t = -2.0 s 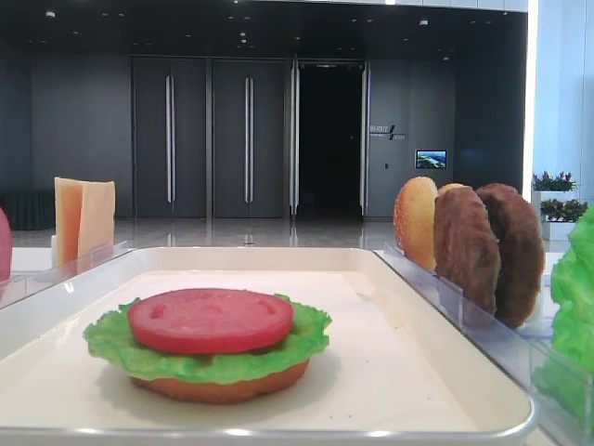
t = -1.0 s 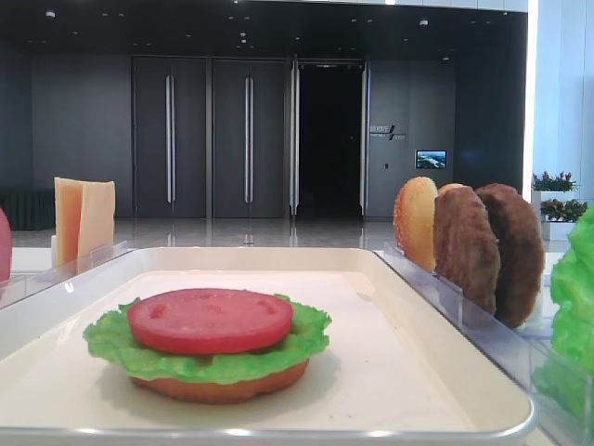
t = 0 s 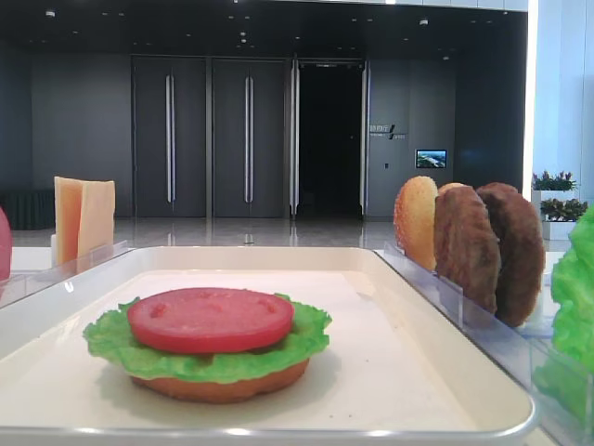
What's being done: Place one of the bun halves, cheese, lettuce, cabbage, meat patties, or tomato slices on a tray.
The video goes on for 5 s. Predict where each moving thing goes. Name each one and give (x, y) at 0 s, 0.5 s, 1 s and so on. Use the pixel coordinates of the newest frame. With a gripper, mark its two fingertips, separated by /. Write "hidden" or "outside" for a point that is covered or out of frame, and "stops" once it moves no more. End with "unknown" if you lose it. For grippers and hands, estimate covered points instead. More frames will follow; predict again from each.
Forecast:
robot's right gripper: outside outside outside outside (478, 59)/(550, 59) (405, 127)/(473, 125) (417, 147)/(489, 147) (417, 161)/(489, 162) (406, 179)/(477, 181) (405, 179)/(478, 182) (395, 178)/(468, 183)

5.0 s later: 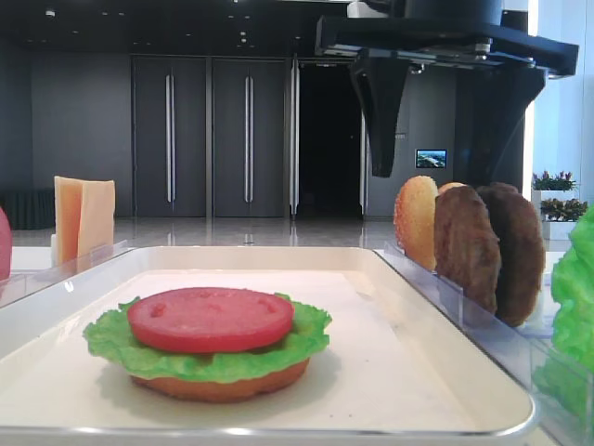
brown meat patty: (467, 255) (467, 255) (467, 255) (467, 255) (466, 255) (467, 255) (471, 255) (462, 224) (452, 147) (476, 81) (509, 22)
robot's right gripper: (395, 178)/(468, 183) (398, 198)/(472, 201) (399, 207)/(466, 208) (405, 207)/(469, 207) (408, 221)/(473, 220) (430, 220)/(463, 219) (448, 219)/(468, 218) (447, 198)/(466, 196) (415, 82)/(433, 83) (420, 44)/(437, 45) outside

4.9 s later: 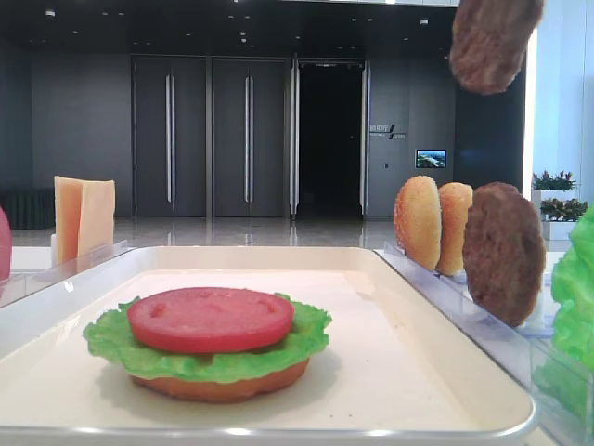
brown meat patty: (496, 25) (578, 3) hidden hidden (379, 2) (315, 14) (251, 27) (215, 92) (187, 173) (164, 237) (162, 229)
robot's right gripper: outside outside outside outside outside outside outside (248, 68)/(267, 91) (205, 146)/(223, 168) (193, 187)/(211, 210) (197, 177)/(214, 200)

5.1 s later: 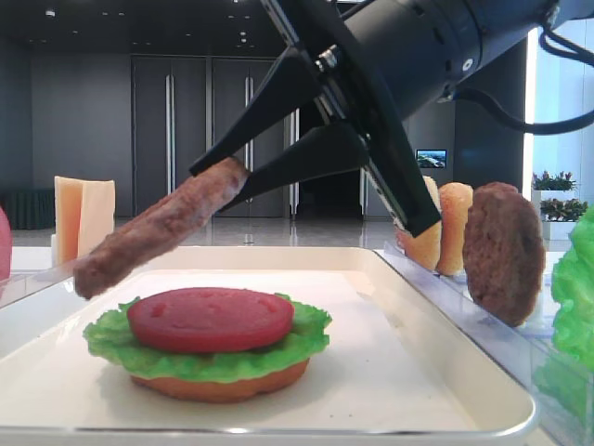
brown meat patty: (162, 228) (162, 228) (176, 229) (177, 257) (162, 253) (194, 237) (198, 240) (198, 257) (198, 259) (200, 263) (206, 271)
robot's right gripper: (197, 176)/(214, 199) (197, 176)/(214, 199) (207, 178)/(224, 201) (214, 183)/(230, 205) (201, 203)/(217, 226) (230, 193)/(244, 215) (232, 195)/(246, 217) (233, 209)/(247, 231) (232, 210)/(246, 232) (238, 220)/(253, 241) (236, 216)/(256, 246)

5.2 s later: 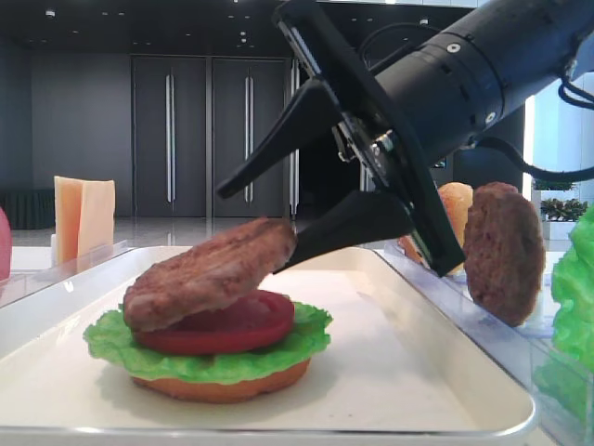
brown meat patty: (209, 274) (212, 280) (219, 301) stops
robot's right gripper: (227, 203)/(264, 258) (215, 165)/(277, 256) (265, 136)/(332, 212) (397, 51)/(464, 102) outside (569, 15)/outside outside outside outside outside outside

